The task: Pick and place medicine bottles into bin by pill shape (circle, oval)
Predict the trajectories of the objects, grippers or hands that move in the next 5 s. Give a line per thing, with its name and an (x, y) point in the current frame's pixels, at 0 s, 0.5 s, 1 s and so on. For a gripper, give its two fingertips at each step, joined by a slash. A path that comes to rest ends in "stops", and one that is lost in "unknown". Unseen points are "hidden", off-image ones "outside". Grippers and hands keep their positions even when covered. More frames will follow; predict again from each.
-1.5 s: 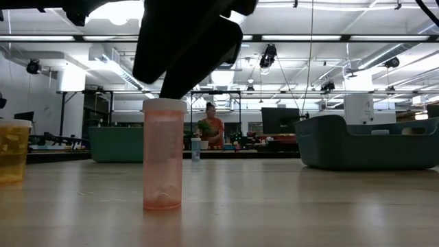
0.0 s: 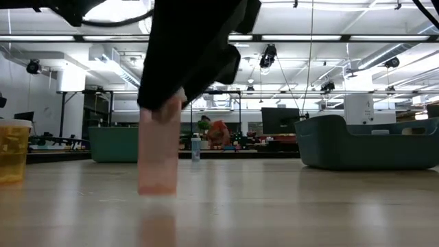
pink pill bottle: (160, 139) (228, 79) (268, 48) (325, 71) (355, 101) (354, 120) (351, 133) (351, 140) (355, 147) stops
robot's right gripper: (157, 93)/(165, 107) (223, 51)/(225, 60) (265, 35)/(266, 42) (323, 63)/(325, 67) (349, 92)/(353, 95) (345, 111)/(349, 113) (341, 124)/(344, 125) (339, 129)/(342, 130) (344, 139)/(346, 140) (342, 138)/(344, 139) (341, 135)/(343, 136)

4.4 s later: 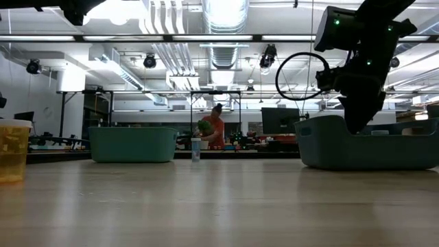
robot's left gripper: outside outside outside outside (119, 1)/outside (131, 15)/(129, 7) (162, 25)/(163, 17) (188, 40)/(190, 35) (193, 57)/(194, 53) (196, 79)/(198, 77) (204, 104)/(204, 105)
robot's right gripper: (342, 139)/(344, 139) (340, 136)/(342, 137) (342, 130)/(345, 131) (338, 112)/(340, 113) (296, 77)/(298, 81) (276, 42)/(274, 46) (293, 25)/(290, 29) (297, 25)/(296, 29) (302, 24)/(300, 28) (313, 18)/(310, 22) (312, 20)/(310, 24)

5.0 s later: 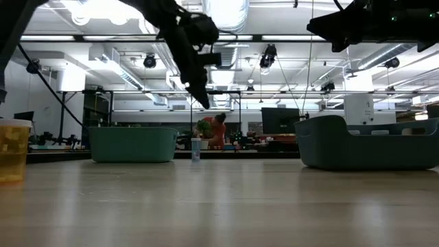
blue pill bottle: (195, 150) (195, 150) (195, 150) (195, 150) (195, 150) (195, 150) (191, 136) (180, 103) (160, 88) (140, 102) (126, 113)
robot's left gripper: (204, 104)/(204, 105) (197, 119)/(196, 121) (197, 120)/(197, 123) (196, 131)/(196, 134) (195, 138)/(195, 141) (194, 139)/(194, 140) (194, 130)/(194, 132) (189, 85)/(190, 85) (157, 77)/(157, 77) (136, 93)/(137, 93) (125, 103)/(127, 103)

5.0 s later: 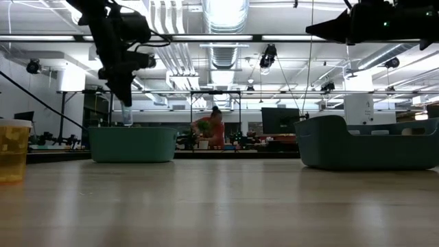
blue pill bottle: (126, 113) (117, 128) hidden hidden hidden hidden hidden hidden hidden hidden hidden
robot's left gripper: (125, 103)/(127, 103) (117, 119)/(118, 119) (114, 129)/(116, 130) (111, 135)/(113, 136) (113, 128)/(115, 130) (139, 95)/(142, 94) (169, 55)/(171, 52) (184, 42)/(184, 37) (186, 39)/(185, 34) (190, 24)/(189, 20) (189, 25)/(188, 21)
robot's right gripper: (309, 26)/(309, 27) (309, 22)/(310, 21) (309, 23)/(311, 22) (309, 25)/(310, 25) (309, 26)/(310, 26) (309, 24)/(309, 27) outside/(311, 6) outside outside outside outside

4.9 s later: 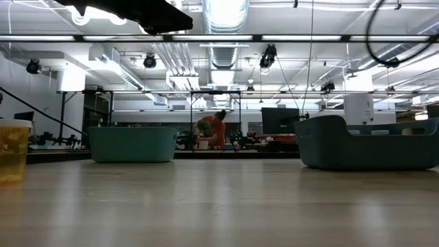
pale yellow pill bottle: hidden hidden hidden hidden hidden hidden hidden (381, 81) (376, 86) (373, 108) (382, 128)
robot's right gripper: outside outside outside outside outside outside outside (385, 63)/(395, 69) (371, 76)/(378, 77) (365, 97)/(371, 98) (379, 115)/(384, 116)

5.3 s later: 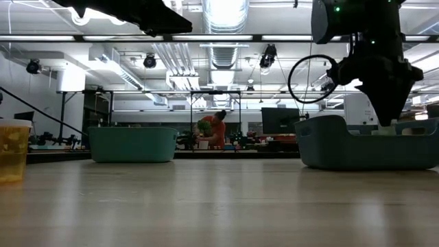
robot's left gripper: (188, 27)/(188, 24) (188, 27)/(188, 24) (188, 27)/(188, 24) (188, 27)/(188, 24) (188, 27)/(188, 24) (188, 28)/(188, 24) (188, 28)/(188, 21) (187, 35)/(188, 22) (201, 43)/(204, 28) (155, 64)/(162, 50) (55, 78)/(62, 68)
robot's right gripper: (382, 126)/(388, 126) (376, 129)/(382, 129) (373, 129)/(383, 129) (371, 117)/(381, 118) (315, 80)/(321, 82) (268, 50)/(269, 53) (267, 17)/(265, 23) outside/(286, 1) outside outside outside

